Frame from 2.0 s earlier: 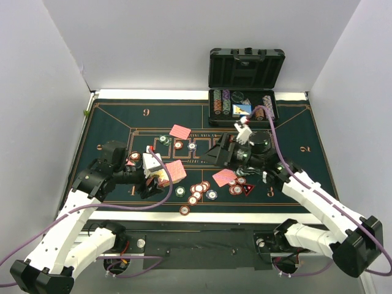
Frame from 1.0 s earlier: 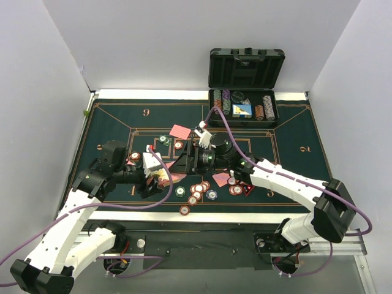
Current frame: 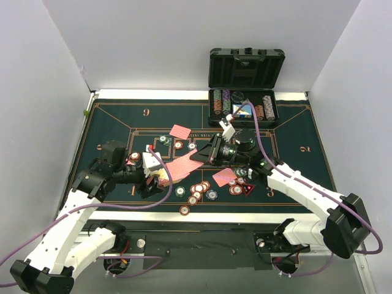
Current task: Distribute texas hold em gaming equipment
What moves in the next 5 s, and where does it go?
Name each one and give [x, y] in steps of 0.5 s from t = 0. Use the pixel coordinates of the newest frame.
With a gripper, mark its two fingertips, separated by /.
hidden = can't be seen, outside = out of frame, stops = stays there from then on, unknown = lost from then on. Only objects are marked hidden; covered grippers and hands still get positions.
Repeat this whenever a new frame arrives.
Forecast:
red-backed playing card: [189, 162] [196, 143] [148, 150] [131, 158] [128, 159] stops
red-backed playing card: [176, 170] [177, 169] [177, 168] [177, 168] [176, 168] [176, 168] [176, 168] [177, 168] [182, 165] [185, 154] [187, 136]
right gripper: [190, 157]/[190, 159] [196, 138]/[196, 139] [151, 145]/[152, 147] [129, 149]/[132, 151] [142, 141]/[147, 149] [173, 122]/[183, 134] [175, 150]/[182, 158] [173, 165]/[174, 167] [181, 161]/[181, 163] [186, 149]/[186, 151] [189, 131]/[189, 133]

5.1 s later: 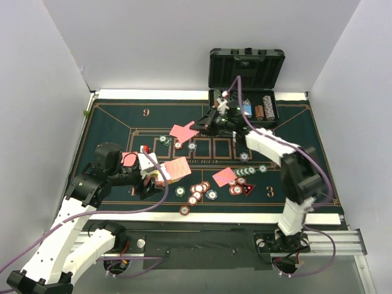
red-backed playing card: [187, 132] [179, 132] stops
red-backed playing card: [178, 167] [178, 167] [178, 167] [178, 167] [178, 166] [178, 166] [185, 165] [196, 163] [219, 163] [223, 176] [223, 178]
right gripper: [190, 127]/[190, 129] [182, 126]/[183, 129] [186, 124]/[194, 133] [189, 126]/[198, 136] [177, 166]/[176, 170] [172, 167]/[172, 170] [179, 165]/[179, 167] [192, 161]/[192, 163] [219, 159]/[219, 161] [226, 171]/[228, 173] [231, 166]/[237, 171]

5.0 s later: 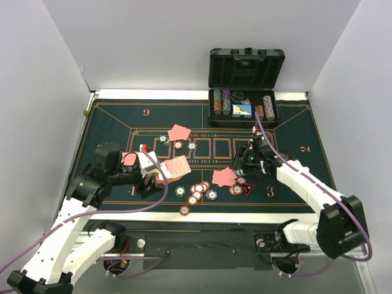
deck of red-backed cards in box: [172, 170] [172, 170] [172, 170] [172, 170] [171, 170] [171, 170] [171, 170] [171, 172] [170, 173] [168, 175] [166, 176]
red-backed face card: [178, 166] [178, 166] [179, 165] [180, 164] [181, 163] [188, 161] [203, 147] [191, 150] [177, 155] [169, 160] [169, 162]
red-backed face card: hidden hidden hidden hidden [177, 167] [177, 167] [177, 166] [176, 168] [176, 169] [173, 171] [171, 172]
right gripper: [232, 167]/[239, 172] [203, 149]/[198, 156] [193, 153]/[190, 158] [184, 157]/[183, 161] [178, 160]/[178, 162] [189, 156]/[189, 158] [206, 142]/[206, 144] [192, 147]/[193, 148] [176, 152]/[178, 154] [165, 159]/[167, 160] [161, 162]/[168, 162]

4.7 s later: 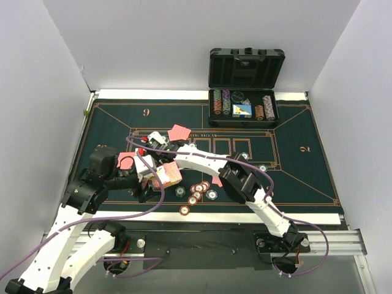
red-backed face card: [171, 173] [171, 172] [171, 172] [171, 173] [170, 174] [170, 174] [172, 175] [173, 175] [176, 173] [179, 171] [188, 164]
right gripper: [164, 162]/[166, 162] [160, 163]/[169, 162] [158, 161]/[171, 160] [160, 163]/[178, 165] [174, 168]/[191, 166] [189, 147]/[200, 150] [180, 152]/[180, 158] [171, 167]/[170, 170] [174, 169]/[174, 171] [180, 167]/[180, 169] [192, 159]/[192, 161]

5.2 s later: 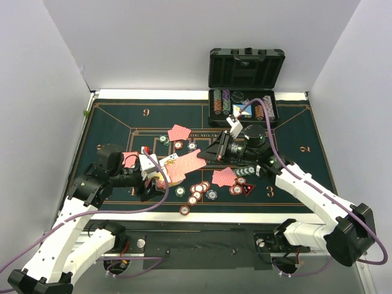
red-backed face card: [192, 161] [207, 145] [191, 149] [183, 155] [177, 160] stops
right gripper: [197, 155]/[197, 157] [209, 139]/[209, 140] [188, 147]/[190, 148] [177, 154]/[179, 155] [170, 160]/[172, 160] [164, 162]/[178, 161] [173, 158]/[192, 156] [183, 153]/[195, 154] [177, 161]/[182, 164] [172, 167]/[172, 171] [178, 161]/[181, 166]

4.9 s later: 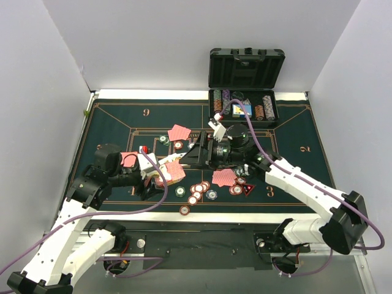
red-backed black number card: [174, 171] [175, 170] [176, 167] [181, 164] [188, 160] [199, 149] [203, 153] [197, 156] [190, 158] [185, 161] [185, 162]
right gripper: [179, 160]/[183, 165] [173, 168]/[173, 171] [176, 167]/[176, 169] [183, 163]/[183, 165] [193, 157]/[193, 159] [203, 146]/[204, 148] [201, 151]/[202, 151] [190, 154]/[192, 155] [183, 157]/[186, 158] [179, 160]/[185, 160] [173, 157]/[194, 157]

